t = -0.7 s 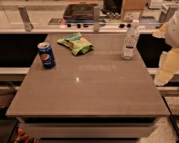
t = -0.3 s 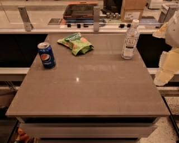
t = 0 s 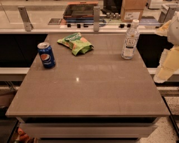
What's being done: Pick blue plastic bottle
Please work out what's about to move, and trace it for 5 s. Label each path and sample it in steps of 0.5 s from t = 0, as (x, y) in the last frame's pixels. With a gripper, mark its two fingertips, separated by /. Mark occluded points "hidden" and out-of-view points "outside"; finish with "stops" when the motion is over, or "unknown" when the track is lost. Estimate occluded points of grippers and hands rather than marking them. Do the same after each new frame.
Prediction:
clear plastic tea bottle: (131, 41) (131, 41) (131, 41) (131, 41) (131, 41) (131, 41) (131, 41) (129, 41) (128, 40) (127, 40) (125, 40)
robot gripper: (157, 80)/(156, 32) (153, 78)/(162, 34) (146, 74)/(163, 36) (138, 68)/(162, 35) (135, 57)/(162, 28) (130, 52)/(156, 29) (126, 49)/(149, 34) (124, 47)/(142, 35) (122, 45)/(135, 36) (121, 43)/(129, 37) (120, 43)/(127, 37)

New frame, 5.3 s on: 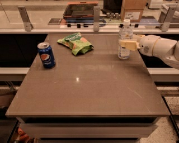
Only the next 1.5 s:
clear plastic tea bottle: (125, 40) (126, 36) (129, 27) (131, 21)
robot gripper: (120, 42)/(126, 37) (120, 39)/(127, 33) (123, 30)/(130, 24) (125, 24)/(133, 17)

